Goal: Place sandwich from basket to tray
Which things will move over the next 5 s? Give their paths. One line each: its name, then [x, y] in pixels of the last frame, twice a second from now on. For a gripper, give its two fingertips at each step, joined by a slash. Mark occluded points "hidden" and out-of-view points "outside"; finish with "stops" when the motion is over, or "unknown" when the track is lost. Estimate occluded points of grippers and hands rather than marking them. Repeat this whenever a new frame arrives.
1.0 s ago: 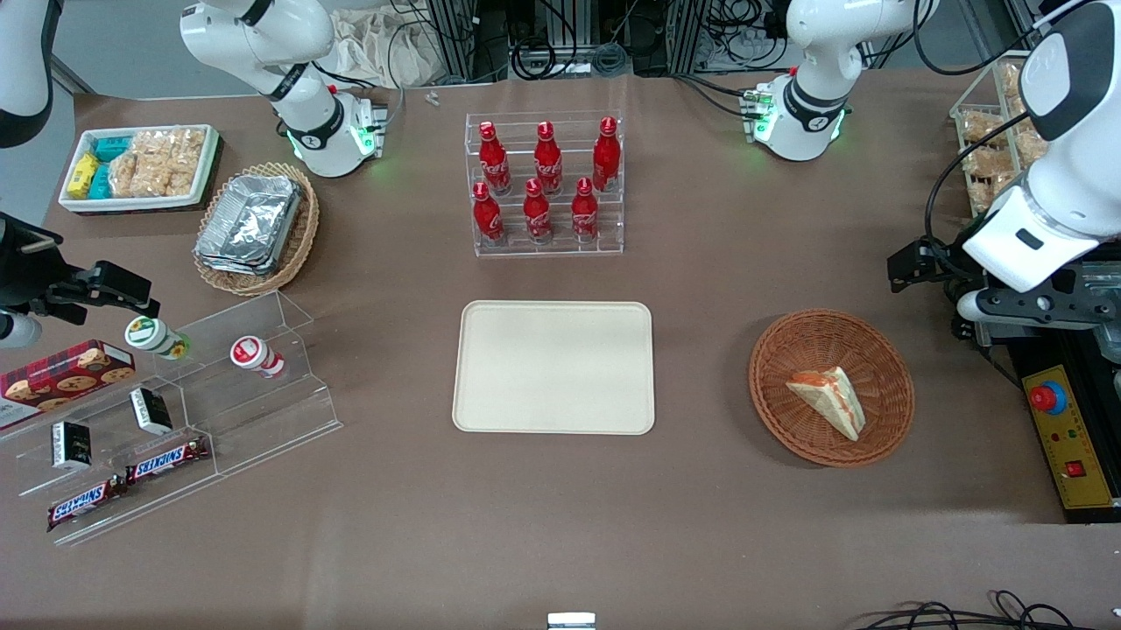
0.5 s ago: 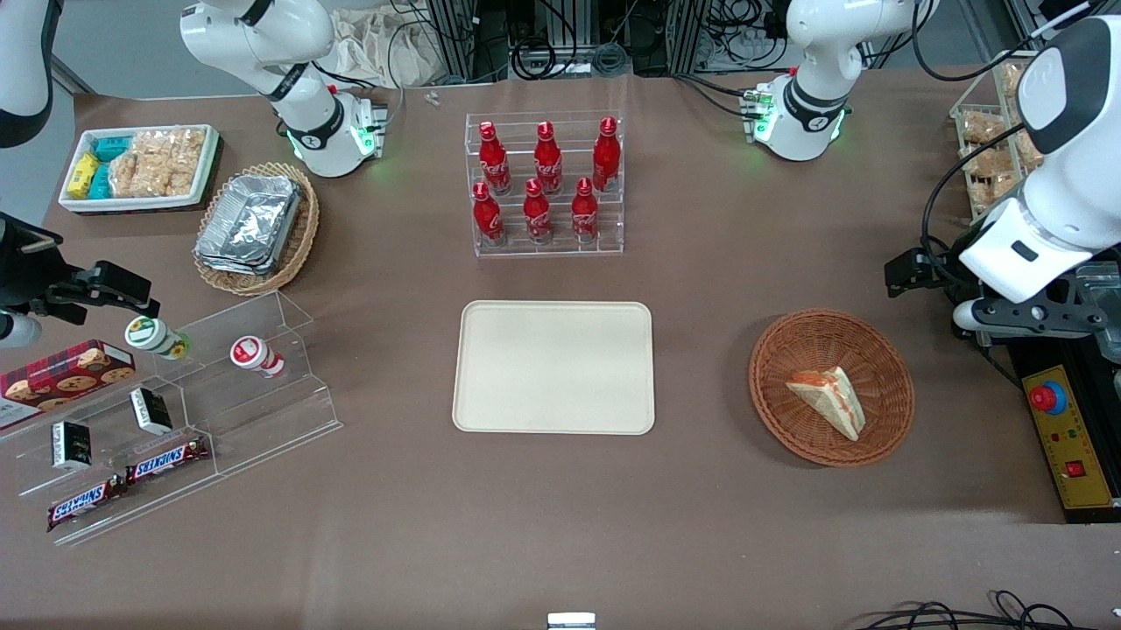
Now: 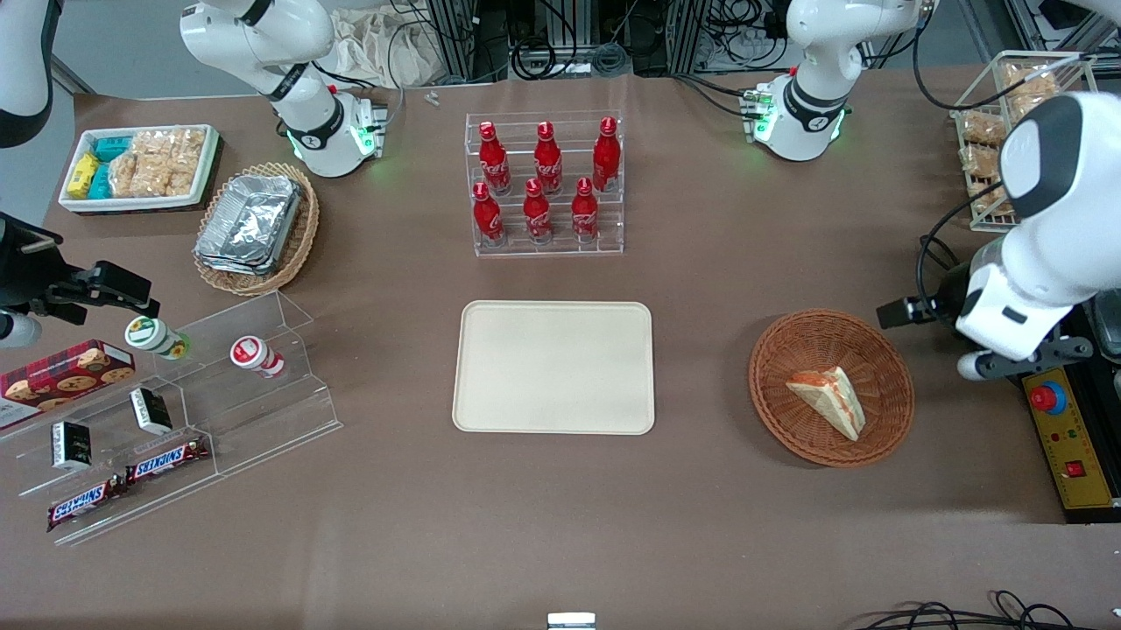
wrapped triangular sandwich: [830, 399] [830, 399] [830, 399] [830, 399] [830, 399] [830, 399] [830, 399] [832, 401] [851, 403] [839, 395] [770, 376]
gripper: [885, 333]/[945, 321] [862, 389]/[906, 359] [828, 414]/[861, 376] [831, 412]/[863, 374] [827, 414]/[857, 375] [825, 412]/[855, 374] [819, 412]/[849, 374] [822, 405]/[835, 388] [838, 408]/[846, 399] [888, 379]/[895, 372] [790, 318]/[800, 313]

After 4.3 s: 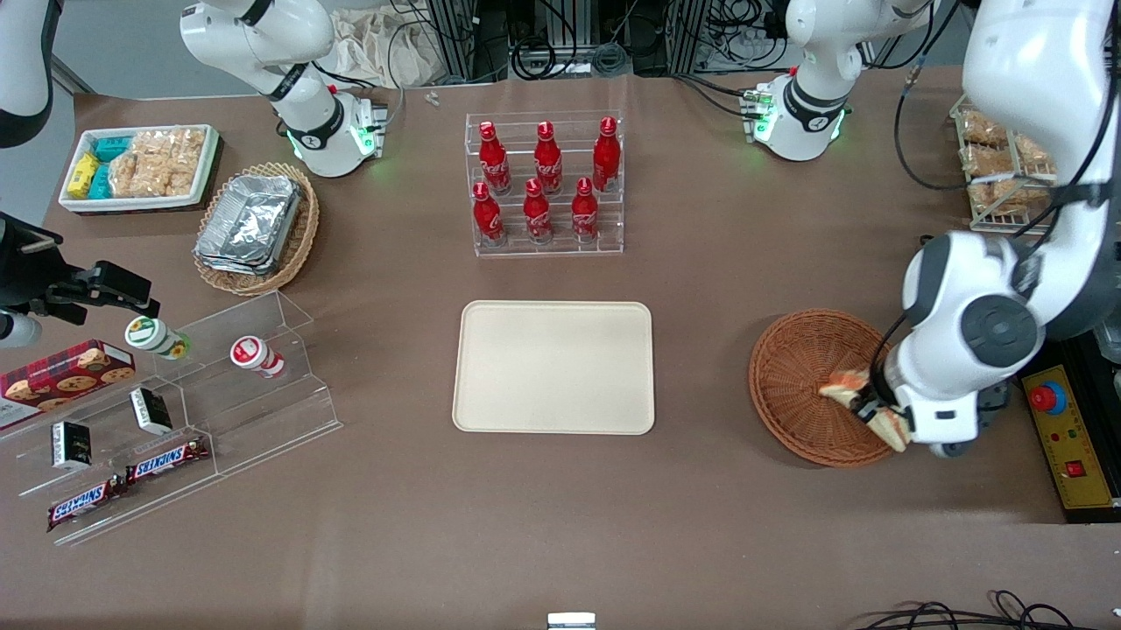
wrapped triangular sandwich: [871, 404] [801, 385] [732, 365] [663, 346] [651, 349] [642, 353] stops
gripper: [867, 404]/[873, 396] [865, 340]/[874, 333] [713, 309]/[723, 306] [655, 322]/[664, 321] [636, 340]/[644, 340] [632, 344]/[641, 344] [627, 345]/[644, 345] [614, 347]/[660, 344] [644, 364]/[693, 352] [720, 353]/[775, 331] [798, 309]/[857, 281]

